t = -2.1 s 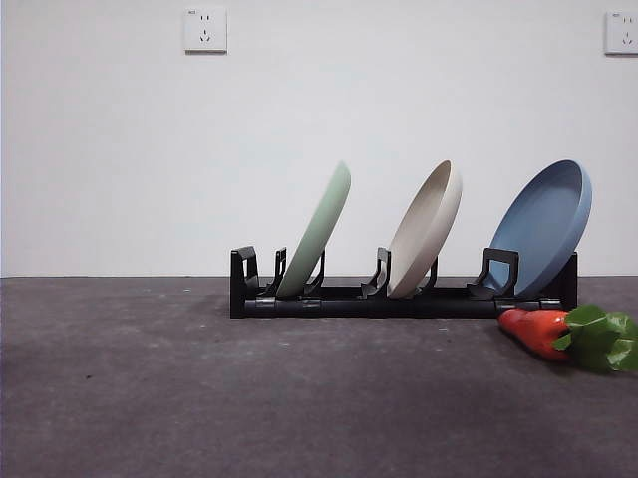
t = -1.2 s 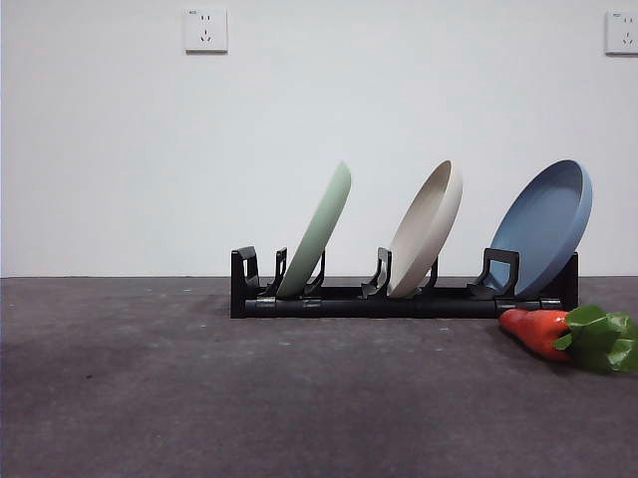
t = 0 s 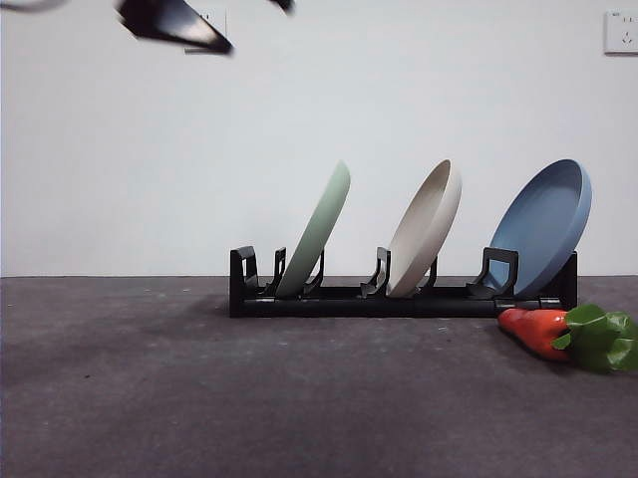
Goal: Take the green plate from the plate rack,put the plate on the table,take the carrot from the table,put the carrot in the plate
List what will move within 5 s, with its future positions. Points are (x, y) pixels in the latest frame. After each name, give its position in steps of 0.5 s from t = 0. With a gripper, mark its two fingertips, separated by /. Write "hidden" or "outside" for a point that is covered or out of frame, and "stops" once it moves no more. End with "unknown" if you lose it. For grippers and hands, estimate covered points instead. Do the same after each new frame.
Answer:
green plate: (314, 229) (314, 229) (314, 228) (317, 215) (318, 134) (277, 75) (309, 242) (325, 341) (325, 347) stops
left gripper: (231, 51)/(291, 12) (308, 165)/(364, 152) (320, 196)/(357, 190) (338, 182)/(344, 183) (345, 112)/(351, 113) outside (339, 261)/(346, 272) (344, 358)/(372, 388) (393, 331)/(411, 317) outside outside
right gripper: outside outside outside outside outside outside outside outside (586, 42)/(636, 60) (519, 259)/(612, 280) (525, 337)/(588, 332)

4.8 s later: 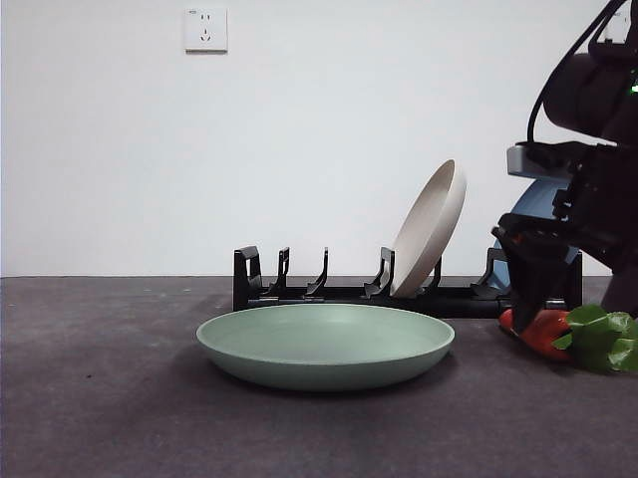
orange carrot with green leaves: (571, 337) (565, 334) (415, 263) (355, 319) (345, 336) stops
right gripper: (516, 333)/(596, 331) (536, 343)/(572, 333) (383, 262)/(423, 257) (321, 330)/(364, 319) (315, 222)/(412, 246) outside outside outside outside outside outside

